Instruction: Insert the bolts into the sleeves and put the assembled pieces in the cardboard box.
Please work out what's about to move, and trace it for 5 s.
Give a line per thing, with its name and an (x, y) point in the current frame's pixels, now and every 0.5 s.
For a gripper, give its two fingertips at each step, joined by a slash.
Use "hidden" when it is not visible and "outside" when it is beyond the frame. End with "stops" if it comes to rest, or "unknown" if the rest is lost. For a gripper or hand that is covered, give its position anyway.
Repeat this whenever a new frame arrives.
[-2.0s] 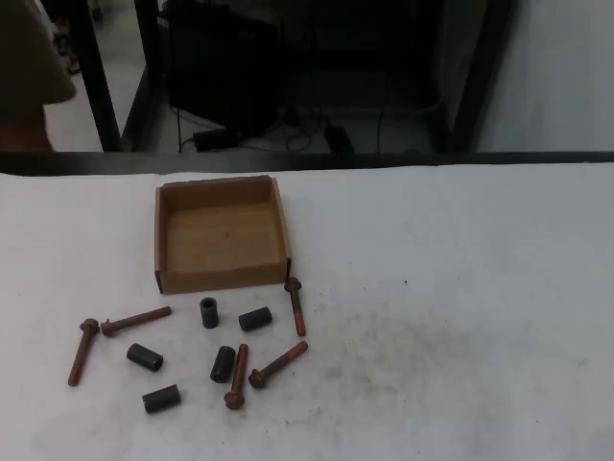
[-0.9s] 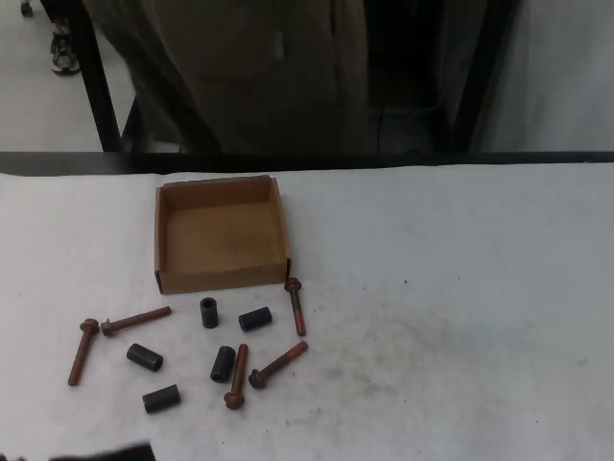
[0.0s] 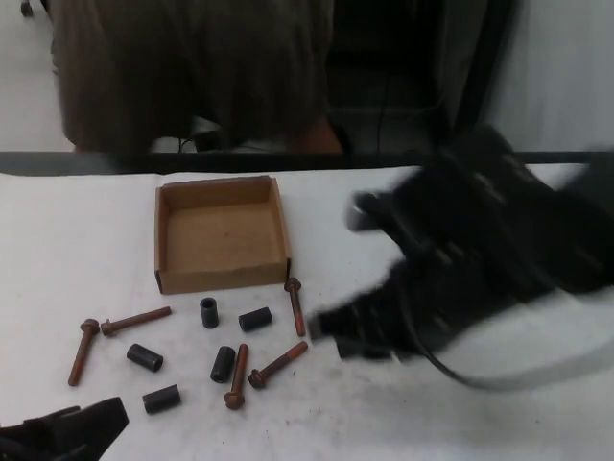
rusty bolt: (296, 306) (296, 306) (296, 306) (297, 306) (299, 307) (320, 305) (367, 299) (414, 302) (457, 337) (501, 373) (528, 394)
robot's left gripper: (74, 424)/(115, 416) (77, 428)/(118, 420) (83, 407)/(122, 401) (84, 407)/(123, 402) (84, 407)/(123, 402) (84, 408)/(123, 402) (94, 392)/(133, 396) (108, 363)/(152, 383) (133, 364)/(150, 394) (144, 363)/(162, 398) (145, 385)/(159, 420)
robot's right gripper: (349, 355)/(381, 349) (291, 281)/(318, 276) (294, 306)/(320, 300) (289, 298)/(315, 293) (292, 301)/(314, 298) (299, 307)/(308, 305) (320, 239)/(329, 236) (399, 292)/(408, 287) (490, 364)/(500, 357) (509, 382)/(518, 375) (509, 383)/(519, 376)

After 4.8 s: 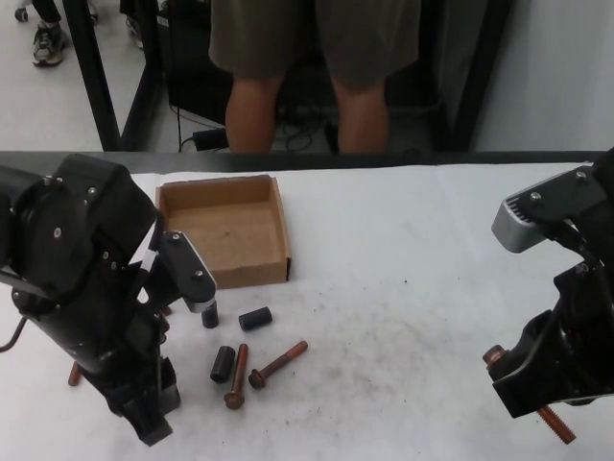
rusty bolt: (528, 394) (528, 394) (528, 394) (529, 393) (467, 341) (337, 250) (299, 223) (286, 214) (273, 206) (265, 202) (264, 195)
black sleeve: (161, 399) (162, 399) (163, 400) (168, 404) (215, 345) (248, 298) (259, 292) (266, 294) (272, 294) (273, 285) (269, 277)
robot's left gripper: (153, 372)/(168, 407) (144, 399)/(157, 434) (149, 407)/(157, 426) (149, 406)/(158, 423) (208, 345)/(220, 360) (246, 310)/(259, 319) (247, 297)/(260, 306) (255, 304)/(267, 313) (267, 311)/(277, 321) (268, 296)/(279, 305) (262, 290)/(275, 297)
robot's right gripper: (509, 383)/(519, 376) (509, 384)/(519, 377) (509, 384)/(519, 377) (509, 384)/(519, 377) (440, 320)/(450, 316) (336, 224)/(346, 225) (265, 213)/(275, 217) (267, 190)/(277, 194) (270, 186)/(280, 191) (258, 186)/(268, 190) (258, 179)/(267, 183)

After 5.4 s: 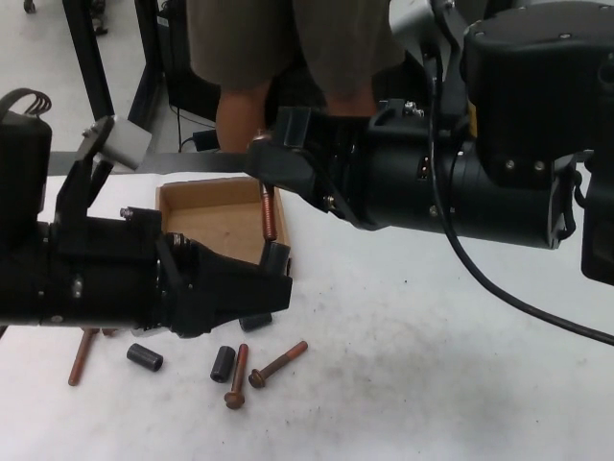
rusty bolt: (267, 186) (272, 190) (286, 182) (285, 184) (277, 187) (263, 204) (244, 207) (215, 179) (196, 175) (215, 213) (233, 252)
black sleeve: (272, 268) (273, 259) (270, 247) (268, 243) (269, 218) (261, 210) (248, 194) (222, 163) (204, 161) (221, 205) (237, 248)
robot's left gripper: (266, 280)/(279, 286) (268, 275)/(281, 282) (260, 261)/(275, 267) (259, 252)/(273, 258) (262, 229)/(276, 236) (257, 225)/(273, 231) (248, 202)/(264, 209) (197, 168)/(215, 176) (212, 188)/(227, 191) (217, 238)/(231, 239) (214, 233)/(238, 232)
robot's right gripper: (259, 170)/(269, 175) (263, 172)/(273, 176) (287, 164)/(298, 168) (287, 167)/(298, 170) (281, 171)/(292, 175) (275, 177)/(288, 180) (257, 172)/(304, 179) (328, 237)/(373, 229) (419, 295)/(419, 294) (443, 302)/(444, 302) (444, 303)/(445, 303)

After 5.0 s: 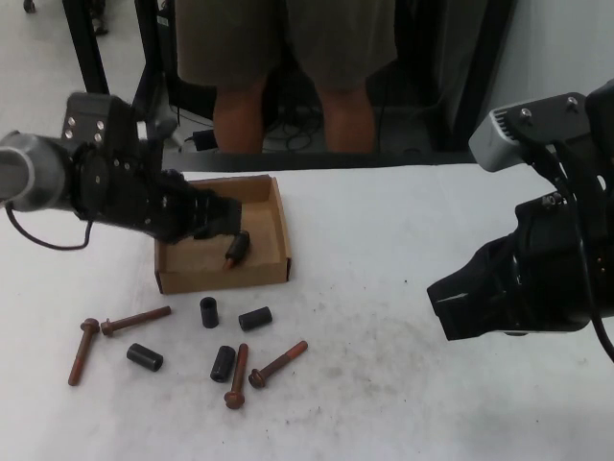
robot's left gripper: (214, 233)/(238, 232) (222, 162)/(223, 162) (141, 301)/(142, 301) (116, 325)/(117, 326) (125, 323)/(126, 324) (127, 299)/(128, 299) stops
robot's right gripper: (444, 303)/(445, 303) (445, 305)/(445, 305) (446, 305)/(446, 305) (428, 325)/(443, 317) (370, 377)/(377, 335) (292, 359)/(285, 321) (280, 363)/(267, 330) (287, 393)/(271, 361) (288, 399)/(270, 367) (279, 388)/(268, 368) (278, 375)/(273, 365)

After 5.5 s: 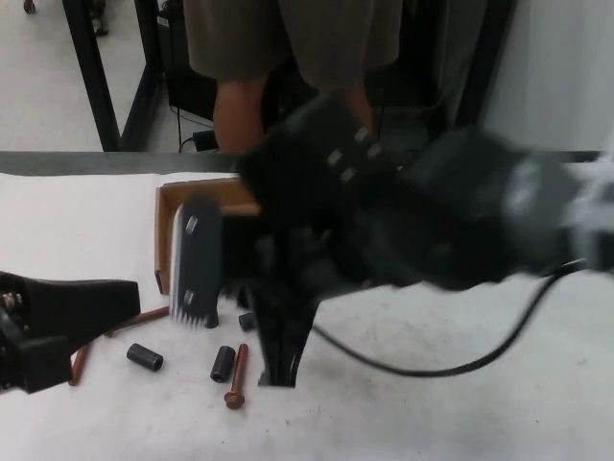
rusty bolt: hidden (349, 302) (409, 328) (434, 328) (434, 328) (435, 334) (438, 348) (438, 352) (438, 352) (427, 332) (373, 281)
black sleeve: (145, 357) (145, 357) (145, 357) (145, 357) hidden (145, 357) hidden hidden hidden hidden (245, 305)
robot's left gripper: (121, 294)/(122, 294) (123, 310)/(124, 310) (136, 362)/(137, 362) (103, 332)/(122, 370) (157, 338)/(150, 380) (137, 319)/(125, 357) (145, 338)/(132, 373) (154, 341)/(141, 375) (150, 352)/(142, 372) (227, 309)/(227, 332) (237, 292)/(253, 311)
robot's right gripper: (249, 285)/(250, 272) (326, 294)/(330, 280) (414, 324)/(419, 309) (419, 320)/(425, 305) (419, 321)/(425, 305) (420, 322)/(426, 307) (424, 346)/(429, 331) (424, 346)/(429, 331) (424, 346)/(429, 331) (412, 328)/(418, 312) (360, 255)/(371, 245)

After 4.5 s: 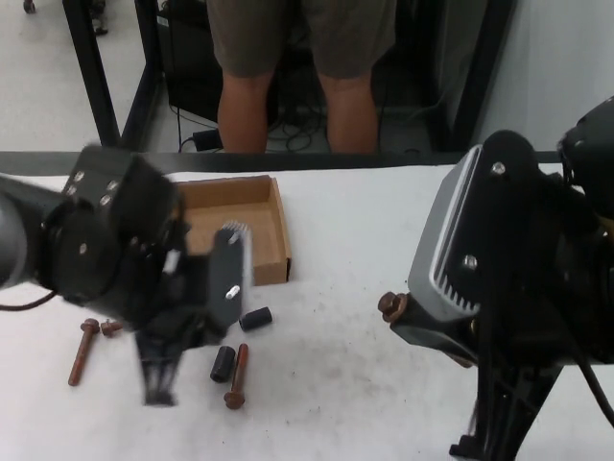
rusty bolt: (427, 332) (373, 281) (276, 232) (241, 209) (238, 208) (235, 207) (233, 207) (230, 215) (227, 223) (206, 224) (185, 224)
black sleeve: hidden (245, 305) (246, 311) (245, 307) (240, 296) (235, 285) (231, 273) (229, 258) (228, 243) (207, 225) (187, 209)
robot's left gripper: (227, 309)/(227, 332) (237, 292)/(253, 311) (233, 298)/(252, 309) (232, 299)/(249, 311) (225, 288)/(244, 299) (226, 275)/(245, 287) (214, 261)/(234, 270) (210, 224)/(231, 233) (210, 226)/(231, 235) (205, 204)/(226, 213) (159, 197)/(179, 203)
robot's right gripper: (412, 328)/(418, 312) (360, 255)/(371, 245) (254, 210)/(266, 207) (235, 185)/(247, 184) (235, 184)/(247, 183) (224, 185)/(237, 184) (233, 185)/(245, 184) (219, 197)/(230, 195) (197, 204)/(239, 196) (227, 243)/(274, 224) (349, 262)/(391, 235)

